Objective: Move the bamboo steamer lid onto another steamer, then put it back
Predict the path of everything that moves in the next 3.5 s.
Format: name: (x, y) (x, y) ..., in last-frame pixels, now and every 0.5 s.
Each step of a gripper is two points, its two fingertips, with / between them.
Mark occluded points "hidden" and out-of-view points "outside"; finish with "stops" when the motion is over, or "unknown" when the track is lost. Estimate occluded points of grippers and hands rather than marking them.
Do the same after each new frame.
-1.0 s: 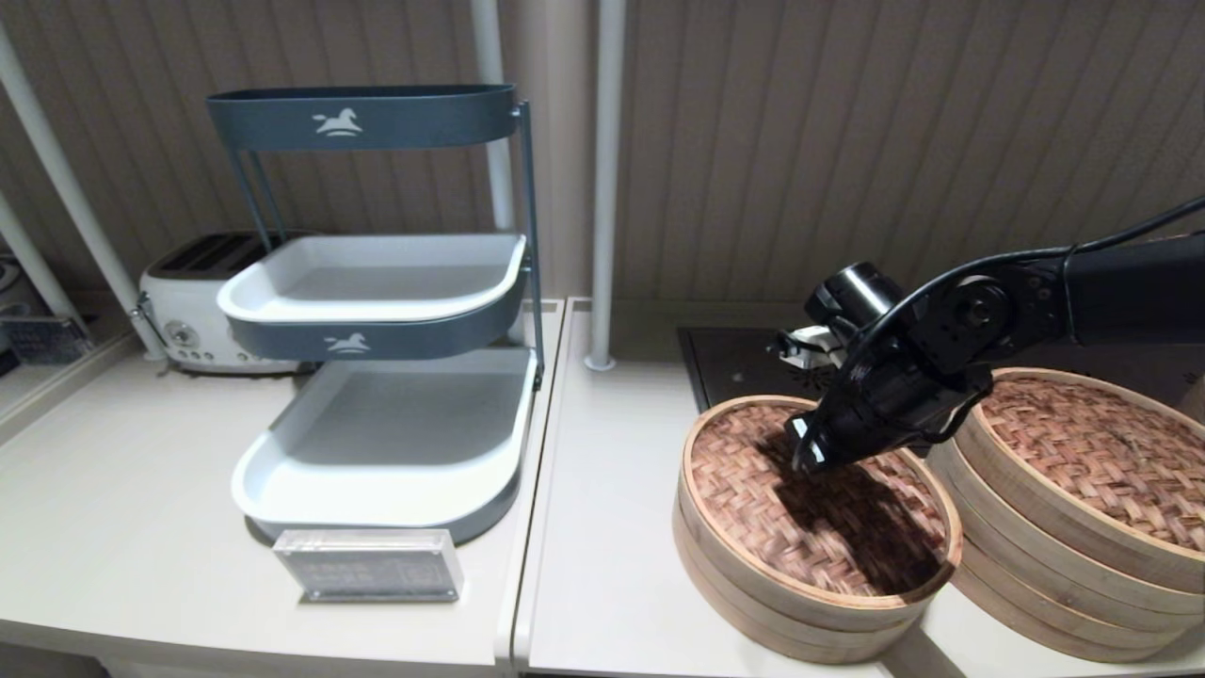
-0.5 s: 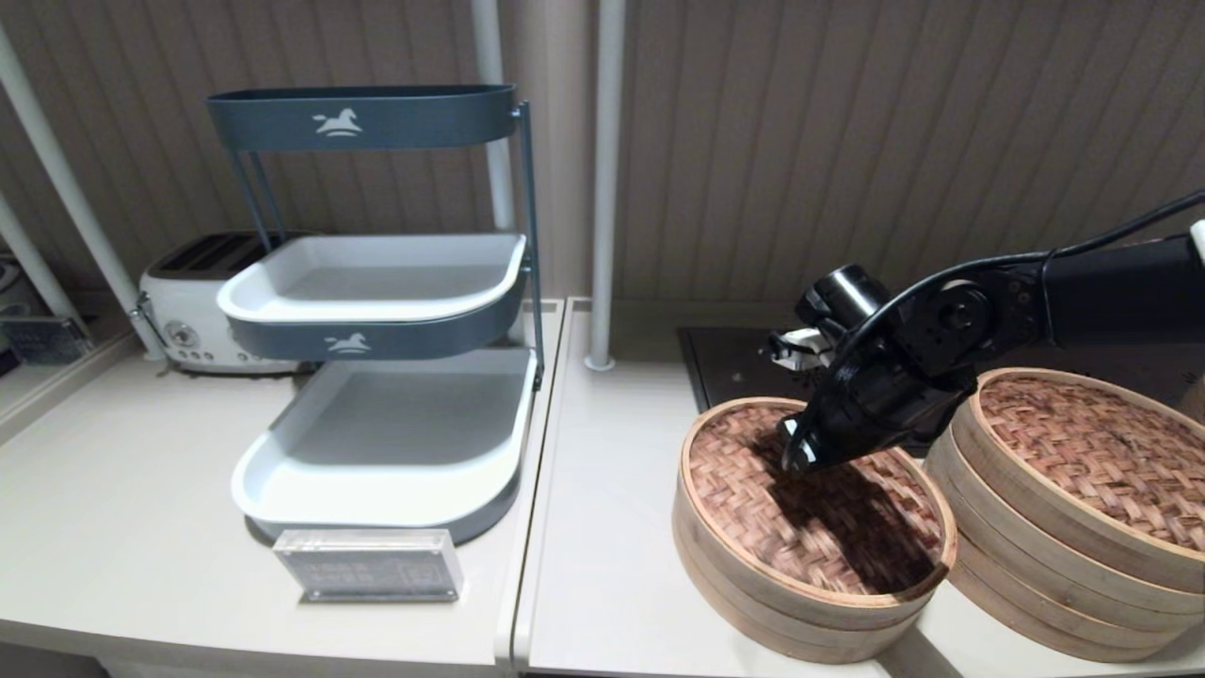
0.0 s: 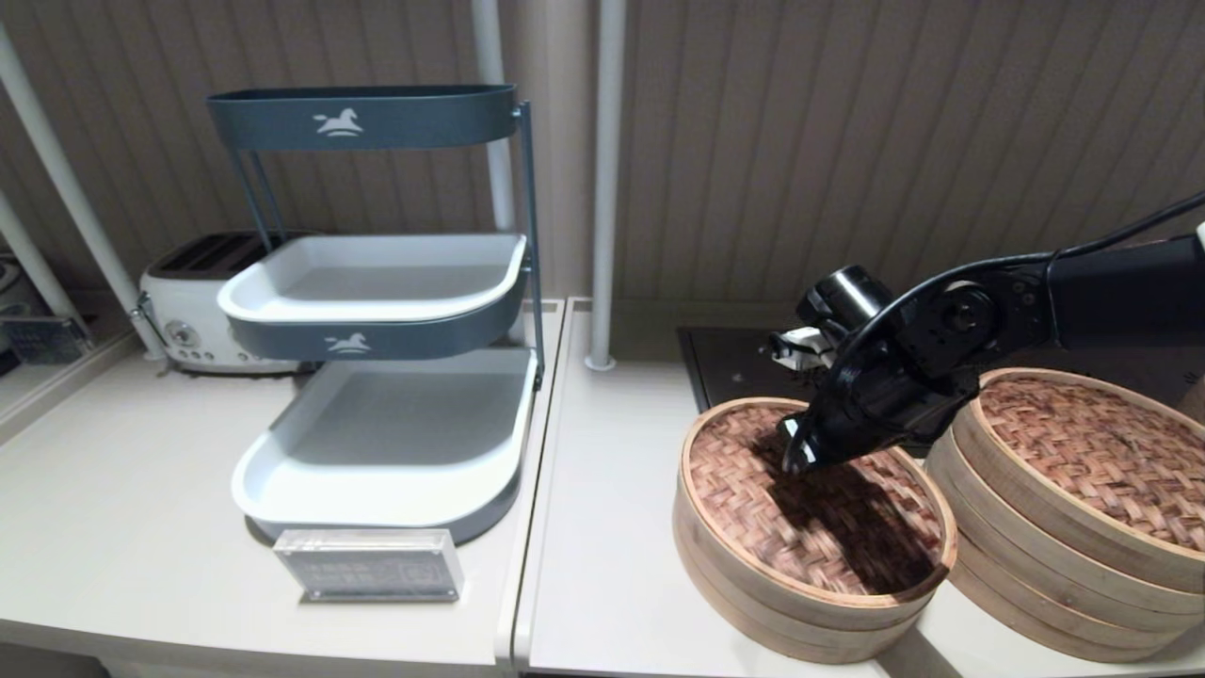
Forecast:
robot's right gripper: (807, 472)/(821, 467) (797, 458)/(855, 440) (916, 400)/(964, 389) outside outside outside outside outside

